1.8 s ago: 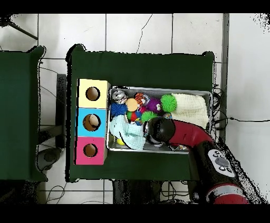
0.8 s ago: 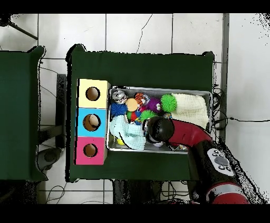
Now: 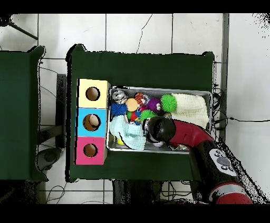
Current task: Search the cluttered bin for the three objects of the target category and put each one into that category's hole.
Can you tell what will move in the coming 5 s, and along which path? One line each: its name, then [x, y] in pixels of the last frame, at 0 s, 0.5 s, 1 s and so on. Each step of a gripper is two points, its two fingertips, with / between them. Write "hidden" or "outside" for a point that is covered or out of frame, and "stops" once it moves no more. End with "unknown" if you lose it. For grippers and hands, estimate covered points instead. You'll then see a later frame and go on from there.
gripper: [148, 125]/[156, 127] [145, 123]/[153, 125] [145, 123]/[153, 125] [145, 123]/[153, 124] [143, 122]/[151, 123] [139, 120]/[147, 121] [138, 121]/[146, 122] [138, 122]/[146, 123] [138, 122]/[146, 123] [140, 124]/[148, 125] [141, 124]/[149, 126]

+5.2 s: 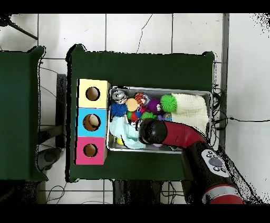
gripper: [141, 125]/[150, 126] [142, 126]/[150, 127] [145, 130]/[153, 131] [149, 134]/[157, 135] [150, 134]/[158, 136] [149, 134]/[157, 136] [149, 134]/[157, 135] [150, 133]/[158, 134] [151, 133]/[159, 135] stops

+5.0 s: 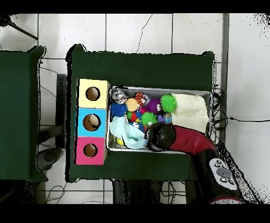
gripper: [151, 135]/[160, 136] [153, 136]/[161, 138] [153, 135]/[162, 137] [153, 135]/[162, 137] [151, 137]/[160, 139] [150, 140]/[158, 141] stops

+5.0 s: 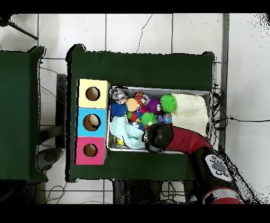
gripper: [148, 139]/[156, 141] [148, 138]/[156, 140] [149, 137]/[156, 139] [149, 137]/[157, 138] [149, 136]/[157, 138] [150, 135]/[158, 137] [151, 135]/[159, 136] [151, 134]/[159, 135] stops

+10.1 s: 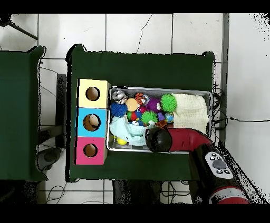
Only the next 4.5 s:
gripper: [154, 133]/[159, 133] [154, 133]/[159, 133] [158, 138]/[158, 138] [160, 146]/[160, 146] [158, 152]/[158, 152] [158, 155]/[158, 155] [160, 158]/[160, 158] [159, 157]/[159, 157] [157, 159]/[157, 159] [156, 160]/[156, 160]

